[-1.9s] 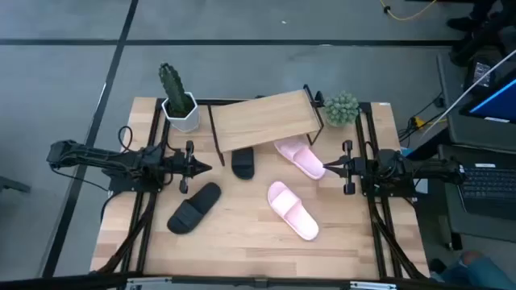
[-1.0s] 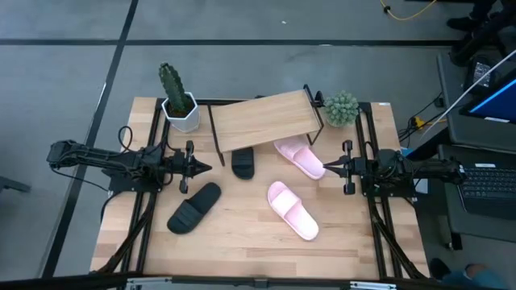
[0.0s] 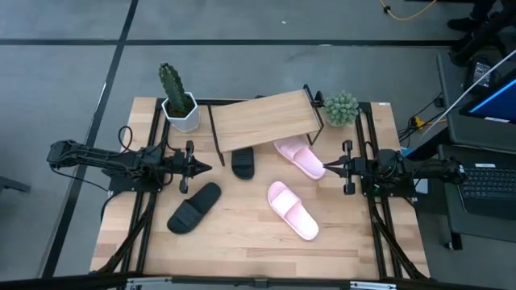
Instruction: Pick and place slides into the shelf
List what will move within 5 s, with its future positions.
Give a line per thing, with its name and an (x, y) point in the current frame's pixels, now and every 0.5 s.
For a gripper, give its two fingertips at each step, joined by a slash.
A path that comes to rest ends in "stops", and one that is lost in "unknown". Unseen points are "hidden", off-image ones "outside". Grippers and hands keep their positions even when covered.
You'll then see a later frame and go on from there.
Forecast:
robot's left gripper: (212, 168)/(212, 168) (212, 168)/(212, 168) (212, 168)/(212, 168) (212, 168)/(212, 168) (212, 168)/(212, 168) (212, 168)/(212, 168) (212, 164)/(212, 164) (212, 160)/(212, 160) (218, 161)/(218, 161) (223, 162)/(223, 162) (222, 175)/(222, 175)
robot's right gripper: (324, 167)/(324, 165) (324, 167)/(324, 165) (324, 167)/(324, 165) (324, 167)/(324, 165) (324, 167)/(324, 165) (324, 167)/(324, 165) (324, 166)/(324, 165) (327, 161)/(327, 161) (328, 157)/(328, 157) (324, 155)/(324, 155) (319, 159)/(319, 158)

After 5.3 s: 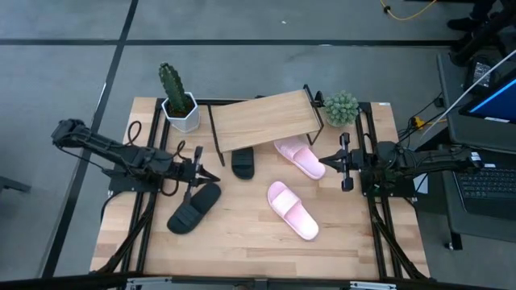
robot's left gripper: (220, 180)/(220, 180) (217, 187)/(217, 187) (224, 186)/(224, 186) (240, 182)/(240, 182) (245, 180)/(245, 180) (244, 179)/(244, 179) (239, 185)/(239, 185) (240, 182)/(240, 182) (241, 177)/(241, 177) (242, 176)/(243, 179) (240, 174)/(243, 183)

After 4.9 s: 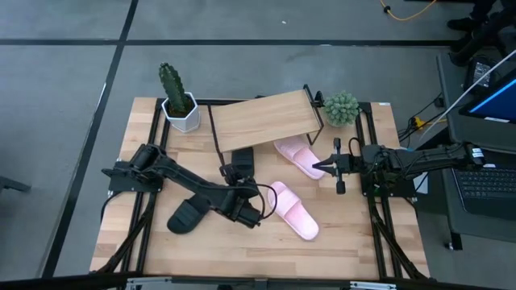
robot's left gripper: (242, 175)/(245, 183) (241, 172)/(245, 180) (246, 174)/(249, 180) (246, 177)/(249, 183) (244, 177)/(247, 183) (246, 169)/(248, 175) (244, 165)/(246, 171) (242, 163)/(243, 169) (241, 159)/(243, 165) stops

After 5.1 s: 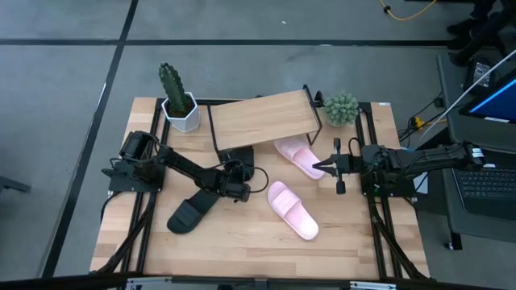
black slide sandal: (243, 151) (248, 162) (253, 173) (259, 183) (263, 168) (260, 143) (246, 135) (236, 130) (232, 129) stops
robot's left gripper: (242, 163)/(242, 163) (247, 172)/(247, 172) (256, 180)/(256, 180) (257, 180)/(257, 180) (256, 168)/(256, 168) (255, 147)/(255, 147) (241, 134)/(241, 134) (232, 129)/(232, 129) (230, 129)/(230, 129) stops

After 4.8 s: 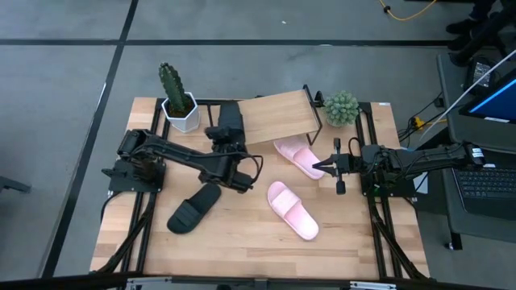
black slide sandal: (231, 128) (229, 124) (227, 120) (225, 121) stops
robot's left gripper: (229, 128)/(229, 128) (226, 121)/(226, 121) (221, 121)/(221, 121) (219, 123)/(219, 123) (221, 124)/(221, 124) (220, 127)/(220, 127) (219, 130)/(220, 131) (219, 130)/(222, 134) (222, 130)/(226, 136) (229, 137)/(232, 143) (228, 166)/(230, 174)

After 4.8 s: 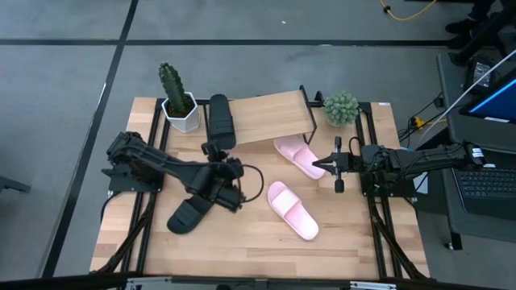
black slide sandal: (193, 209) (193, 209) (193, 209) (193, 209) (193, 209) (193, 209) (194, 209) (194, 208) (198, 206) (204, 202) (210, 198)
robot's left gripper: (229, 154)/(232, 162) (223, 183)/(225, 192) (208, 206)/(211, 214) (188, 218)/(190, 226) (184, 217)/(186, 225) (181, 222)/(181, 230) (179, 220)/(178, 228) (176, 213)/(176, 219) (184, 210)/(185, 216) (201, 206)/(203, 212) (207, 202)/(209, 207)

